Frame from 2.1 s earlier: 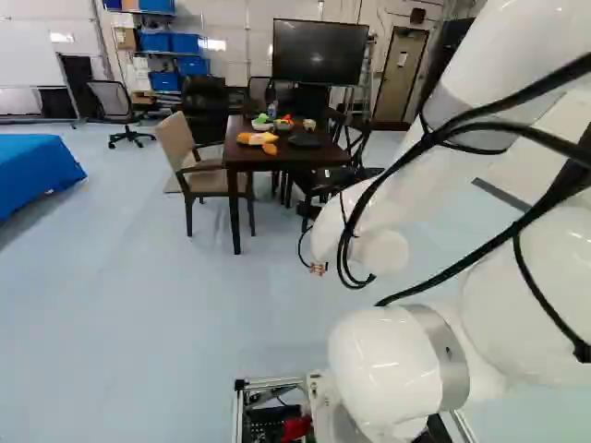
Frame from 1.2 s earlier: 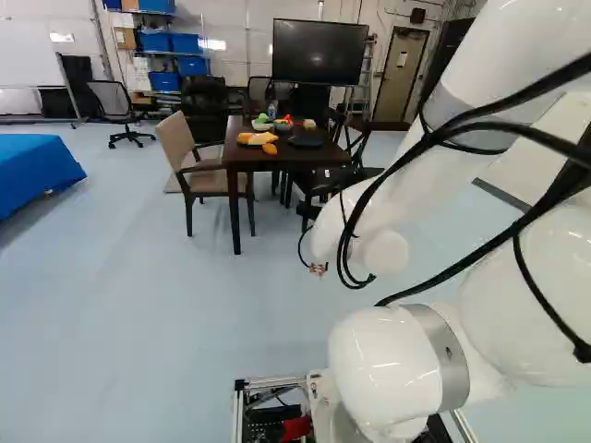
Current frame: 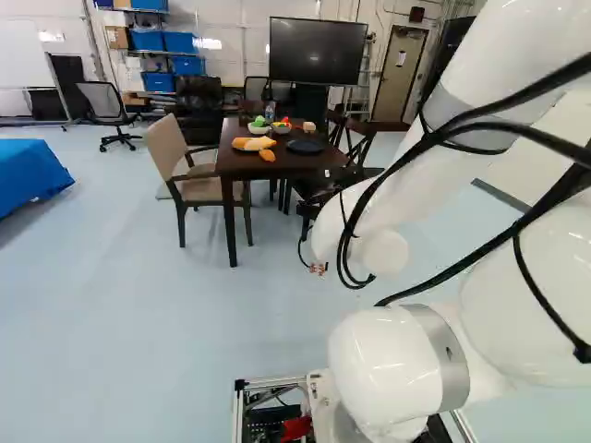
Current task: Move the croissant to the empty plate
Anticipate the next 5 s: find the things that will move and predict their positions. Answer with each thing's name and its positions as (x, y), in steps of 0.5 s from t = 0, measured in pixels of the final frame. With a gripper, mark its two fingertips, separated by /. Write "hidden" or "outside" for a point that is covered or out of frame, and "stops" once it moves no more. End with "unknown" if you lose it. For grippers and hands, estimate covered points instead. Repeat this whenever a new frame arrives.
orange-brown croissant: (267, 155) (275, 162) (289, 172) (304, 183) (313, 197) (316, 205) (317, 208) (320, 213) (322, 221) hidden hidden

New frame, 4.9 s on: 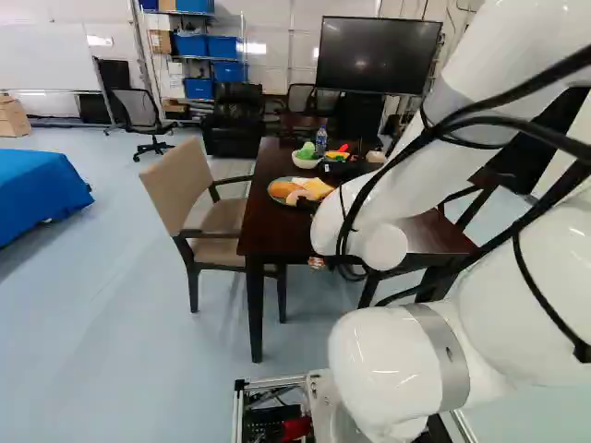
robot's right gripper: (305, 199)/(345, 198) (305, 200)/(343, 200) (308, 212)/(347, 212) (309, 213)/(348, 214) (309, 214)/(349, 216) (306, 215)/(346, 217) (305, 211)/(346, 212) (307, 211)/(346, 210) (313, 214)/(352, 209) stops

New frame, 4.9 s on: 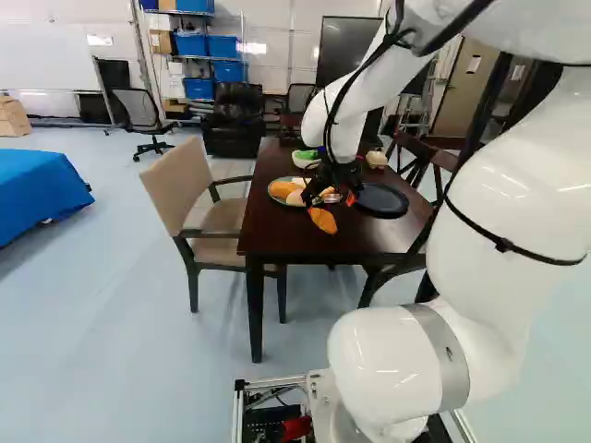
robot's right gripper: (312, 213)/(349, 205) (309, 220)/(345, 212) (307, 224)/(343, 217) (308, 225)/(342, 217) (308, 224)/(341, 217) (308, 220)/(342, 213) (309, 220)/(342, 212) (313, 221)/(337, 216) (317, 223)/(334, 219) stops

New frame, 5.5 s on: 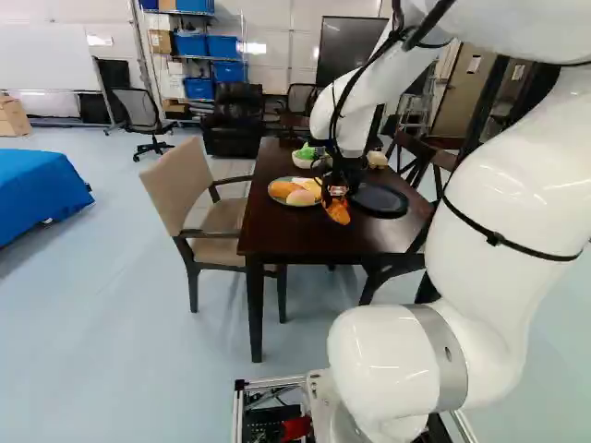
orange-brown croissant: (337, 211) (346, 200) (357, 190) (364, 186) (369, 182) (374, 180) (379, 183) (378, 188) (378, 191) (377, 195) (377, 197)
robot's right gripper: (330, 212)/(343, 209) (339, 199)/(353, 198) (350, 188)/(364, 188) (357, 186)/(370, 186) (362, 181)/(375, 182) (369, 179)/(381, 180) (373, 182)/(385, 183) (372, 186)/(384, 187) (362, 182)/(396, 185) (359, 176)/(392, 179) (360, 169)/(394, 171)

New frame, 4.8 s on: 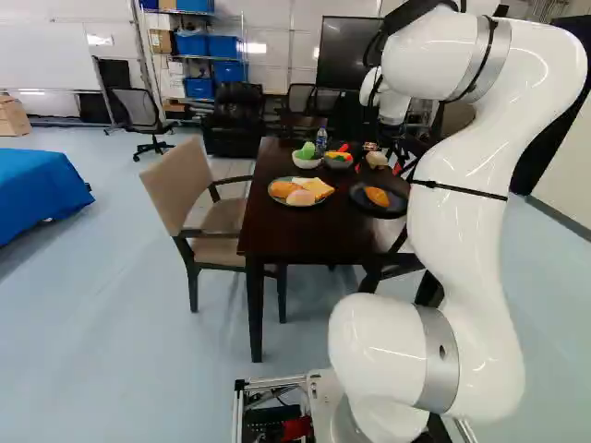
robot's right gripper: (359, 172)/(393, 174) (361, 164)/(396, 166) (363, 155)/(399, 157) (364, 151)/(400, 153) (361, 152)/(397, 154) (355, 155)/(390, 157) (345, 160)/(380, 161) (334, 166)/(369, 167) stops

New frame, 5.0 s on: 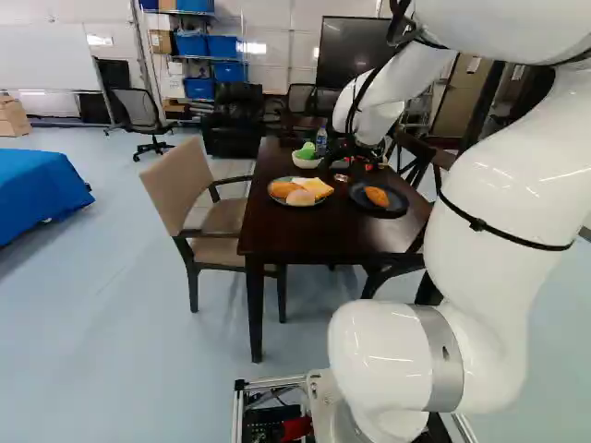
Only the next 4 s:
robot's right gripper: (331, 168)/(366, 169) (328, 170)/(363, 171) (323, 175)/(358, 176) (315, 182)/(352, 183) (310, 191)/(347, 192) (307, 198)/(345, 198) (305, 202)/(345, 202) stops

